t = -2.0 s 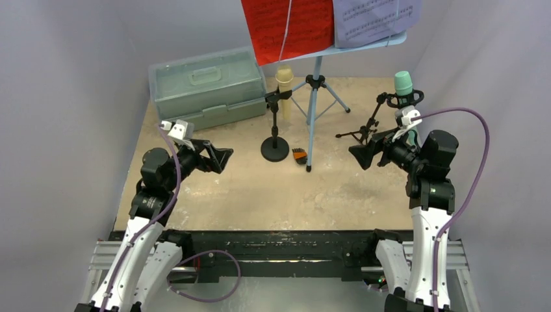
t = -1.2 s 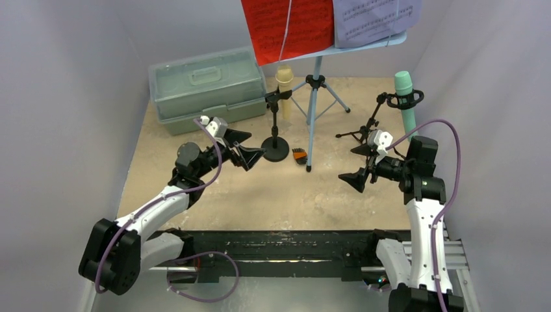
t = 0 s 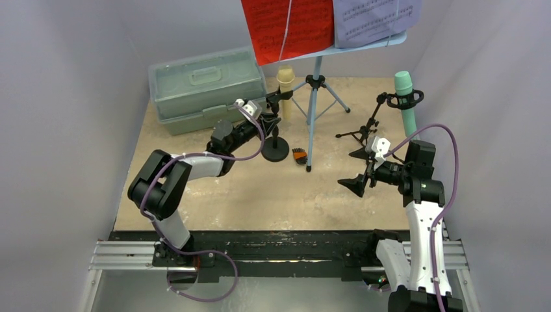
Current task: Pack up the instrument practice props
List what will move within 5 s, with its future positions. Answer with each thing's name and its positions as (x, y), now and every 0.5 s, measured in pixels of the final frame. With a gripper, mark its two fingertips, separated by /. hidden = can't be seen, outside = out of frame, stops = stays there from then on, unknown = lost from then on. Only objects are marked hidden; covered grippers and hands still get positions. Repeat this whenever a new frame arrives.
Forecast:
cream-yellow toy microphone: (286, 91) (282, 102) (287, 130) (299, 149) (299, 151) (294, 152) stops
black round-base microphone stand: (275, 131) (270, 145) (274, 171) (279, 185) stops
robot's left gripper: (278, 116)/(281, 118) (275, 129)/(276, 130) (276, 156)/(277, 158) (286, 172)/(287, 173) (285, 172)/(286, 174) (272, 170)/(279, 178) (256, 163)/(273, 178) (244, 166)/(262, 184) (242, 163)/(262, 184) stops
robot's right gripper: (338, 180)/(349, 154) (338, 180)/(349, 154) (338, 180)/(349, 155) (337, 180)/(348, 155) (337, 180)/(347, 155) (337, 180)/(347, 155) (337, 180)/(347, 155) (337, 180)/(347, 155) (337, 184)/(346, 159) (338, 191)/(342, 163) (335, 180)/(336, 149)

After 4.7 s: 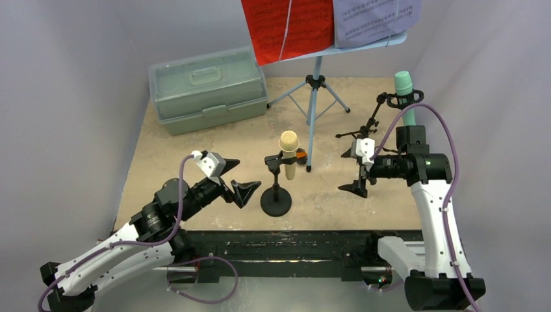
cream-yellow toy microphone: (289, 153) (289, 153) (289, 153) (289, 153) (289, 153) (289, 153) (290, 152) (293, 147) (317, 151) (324, 165) (323, 175)
robot's left gripper: (240, 161)/(261, 181) (241, 161)/(262, 180) (246, 164)/(265, 185) (245, 162)/(265, 183) (257, 156)/(275, 182) (266, 152)/(282, 177) (270, 151)/(280, 165) (273, 155)/(277, 161) (267, 149)/(282, 172) (245, 151)/(265, 174) (242, 166)/(259, 187)
robot's right gripper: (338, 187)/(341, 156) (330, 175)/(330, 144) (319, 174)/(316, 142) (309, 167)/(305, 136) (297, 163)/(293, 131) (291, 164)/(286, 136) (289, 158)/(285, 139) (289, 151)/(286, 137) (312, 153)/(311, 138) (321, 166)/(322, 152) (321, 175)/(322, 162)

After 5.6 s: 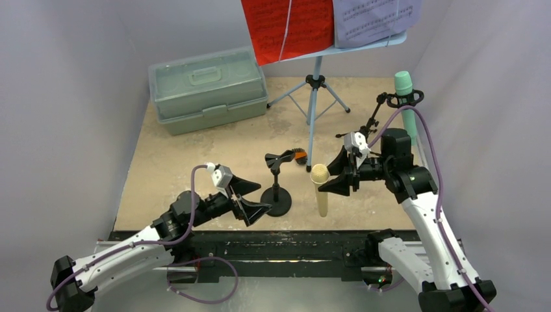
cream-yellow toy microphone: (321, 187) (319, 189) (317, 190) (316, 192) (315, 193) (315, 194) (315, 196) (312, 198) (306, 199) (296, 203) (307, 193)
robot's left gripper: (261, 186)/(272, 205) (264, 192)/(273, 210) (267, 195)/(275, 211) (272, 196)/(278, 214) (280, 205)/(287, 224) (289, 207)/(300, 227) (306, 200)/(320, 216) (320, 210)/(322, 213) (309, 211)/(313, 217) (292, 214)/(296, 221) (301, 202)/(305, 211)
robot's right gripper: (319, 186)/(318, 174) (316, 190)/(315, 178) (315, 189)/(314, 178) (315, 189)/(313, 178) (314, 189)/(312, 178) (315, 190)/(312, 179) (314, 192)/(312, 181) (314, 193)/(311, 183) (320, 200)/(316, 172) stops

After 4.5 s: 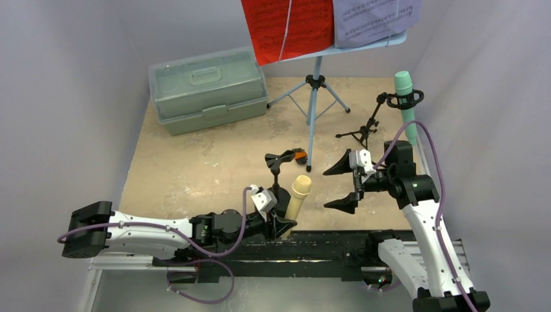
cream-yellow toy microphone: (296, 203) (307, 193) (302, 151) (285, 118) (248, 106) (222, 103) (216, 112) (218, 134) (219, 142) stops
robot's left gripper: (292, 214)/(296, 221) (301, 203)/(305, 211) (307, 168)/(313, 176) (278, 134)/(286, 141) (236, 125)/(246, 129) (209, 123)/(218, 125) (203, 131)/(211, 134) (206, 146)/(212, 149) (210, 150)/(216, 153) (204, 144)/(218, 151) (204, 137)/(226, 146)

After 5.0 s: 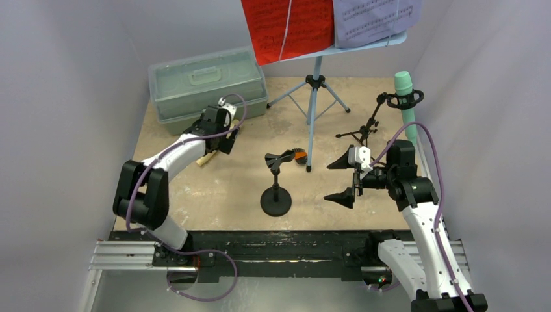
robot's left gripper: (204, 138)/(225, 146) (214, 145)/(238, 149) (222, 158)/(243, 159) (227, 170)/(246, 170) (236, 176)/(254, 179) (239, 183)/(256, 186) (250, 188)/(265, 195) (256, 190)/(270, 199) (259, 187)/(274, 200) stops

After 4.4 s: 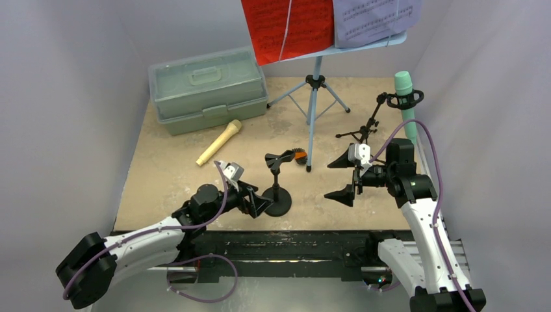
black round-base microphone stand: (276, 188) (276, 188) (276, 188) (276, 188) (276, 188) (276, 188) (275, 185) (272, 180) (278, 177) (285, 172) (287, 167)
robot's left gripper: (258, 188)/(273, 200) (260, 188)/(274, 202) (262, 186)/(275, 201) (263, 178)/(276, 197) (268, 172)/(280, 191) (276, 171)/(286, 189) (278, 178)/(282, 184) (275, 175)/(278, 178) (284, 176)/(287, 178) (291, 167)/(294, 170) (293, 163)/(296, 165)
robot's right gripper: (324, 195)/(327, 166) (324, 194)/(328, 166) (324, 194)/(328, 166) (324, 194)/(328, 166) (324, 194)/(328, 166) (324, 194)/(328, 166) (324, 194)/(328, 166) (324, 196)/(326, 168) (317, 199)/(315, 174) (313, 201)/(310, 176) (311, 201)/(309, 177)

